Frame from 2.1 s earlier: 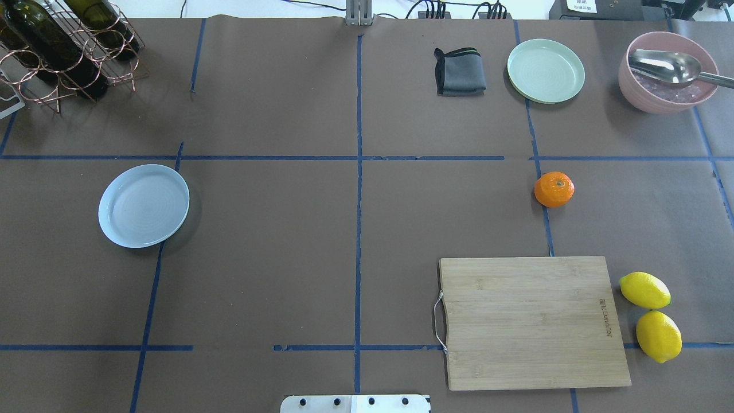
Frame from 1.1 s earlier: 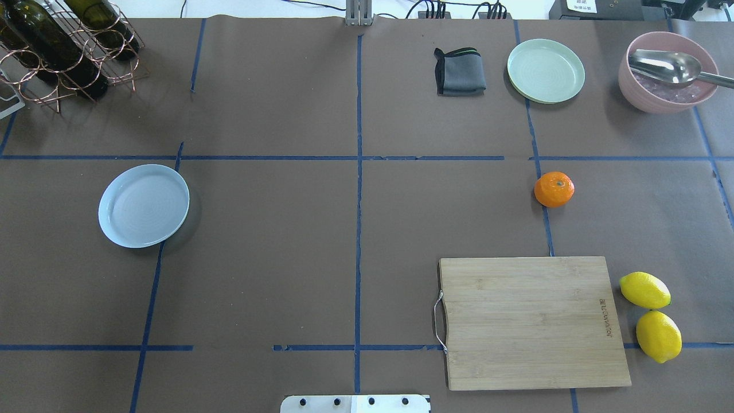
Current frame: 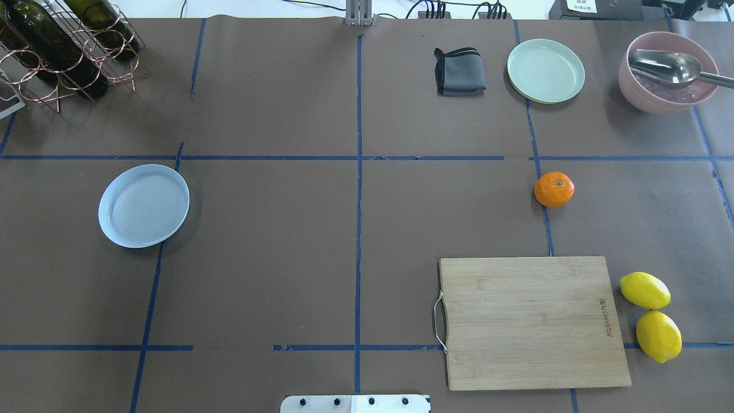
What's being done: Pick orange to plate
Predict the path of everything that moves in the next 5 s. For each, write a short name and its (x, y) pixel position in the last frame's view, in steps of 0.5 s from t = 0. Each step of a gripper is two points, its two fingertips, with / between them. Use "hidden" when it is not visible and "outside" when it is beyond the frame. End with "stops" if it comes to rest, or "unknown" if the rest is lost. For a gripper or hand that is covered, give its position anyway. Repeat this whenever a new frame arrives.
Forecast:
light blue plate: (143, 205) (143, 205) (143, 205) (143, 205) (143, 205) (143, 205) (151, 203) (187, 191) (224, 179) (272, 184) (325, 195)
robot's left gripper: outside outside outside/(30, 163) (46, 193)/(78, 190) (73, 213)/(103, 209) (88, 218)/(115, 214) (95, 217)/(118, 214) (110, 213)/(111, 213) (165, 188)/(166, 188) (284, 184)/(285, 184) (323, 202)/(324, 202)

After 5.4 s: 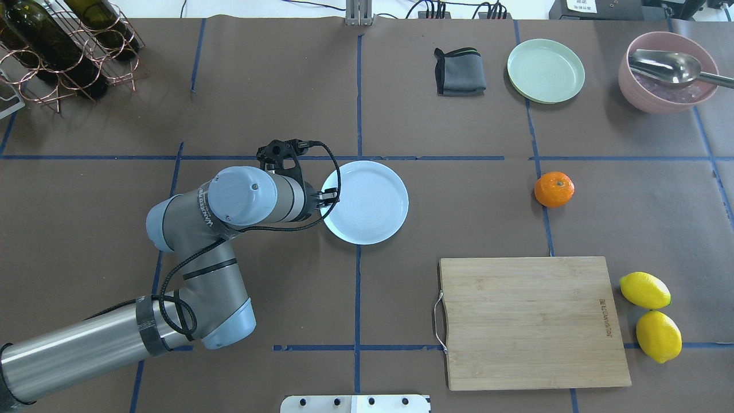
robot's left gripper: (321, 204)/(323, 203) (277, 188)/(307, 187) (132, 140)/(174, 153) outside outside outside outside stops
robot's right gripper: outside outside outside outside outside outside (637, 150)/(675, 134) (565, 170)/(604, 158) (539, 189)/(578, 177) (534, 194)/(572, 181) (534, 193)/(572, 180)

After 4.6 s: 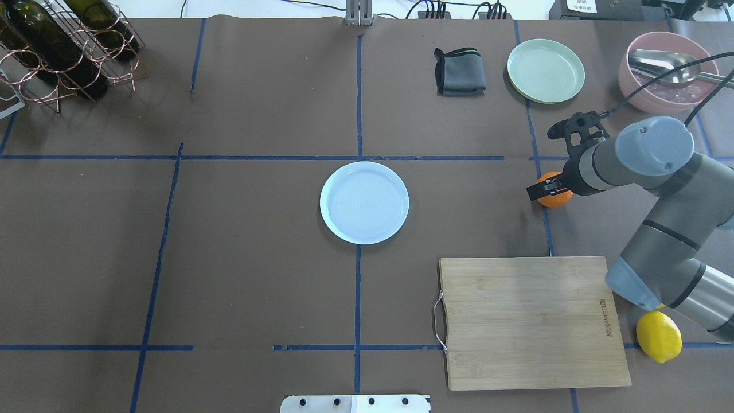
orange: (554, 189) (554, 189) (546, 186) (476, 168) (425, 169) (389, 180) (361, 189) stops
robot's right gripper: (534, 193)/(572, 181) (533, 193)/(571, 180) (531, 190)/(562, 180) (461, 167)/(493, 160) (364, 158)/(398, 155) (345, 183)/(378, 180) (342, 188)/(382, 184) (356, 147)/(400, 141) (502, 87)/(546, 71) (679, 91)/(718, 68) outside

